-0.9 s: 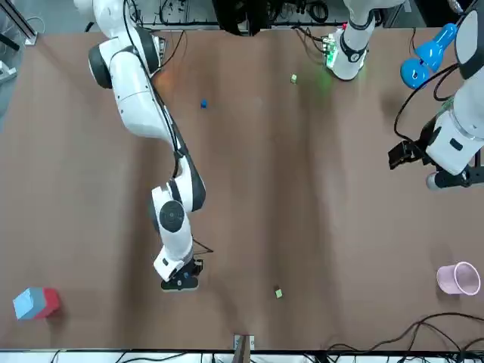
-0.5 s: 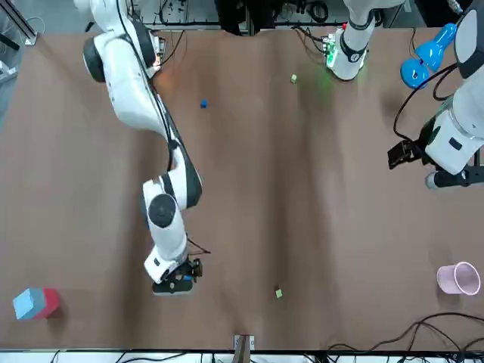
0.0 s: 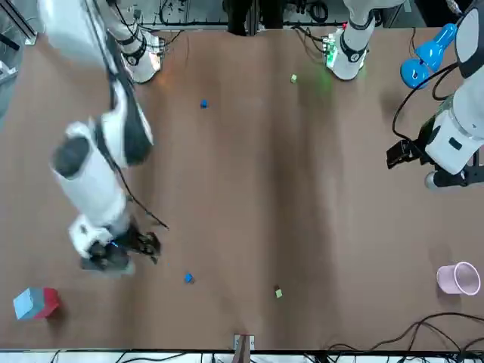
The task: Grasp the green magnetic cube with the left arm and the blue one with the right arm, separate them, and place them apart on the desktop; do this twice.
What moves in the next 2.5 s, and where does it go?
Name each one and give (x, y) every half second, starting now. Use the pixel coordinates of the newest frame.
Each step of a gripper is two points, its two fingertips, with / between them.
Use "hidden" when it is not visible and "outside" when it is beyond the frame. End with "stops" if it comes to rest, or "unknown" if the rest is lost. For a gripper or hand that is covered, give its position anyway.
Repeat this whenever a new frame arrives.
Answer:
left gripper: (156, 262)/(158, 249) (113, 161)/(116, 147) (97, 153)/(99, 139) (92, 149)/(93, 135) (89, 147)/(90, 133) (87, 144)/(87, 131)
right gripper: (389, 168)/(387, 154) (396, 172)/(394, 159) (399, 166)/(397, 153) (399, 162)/(397, 149) (398, 159)/(396, 145) (397, 156)/(396, 141)

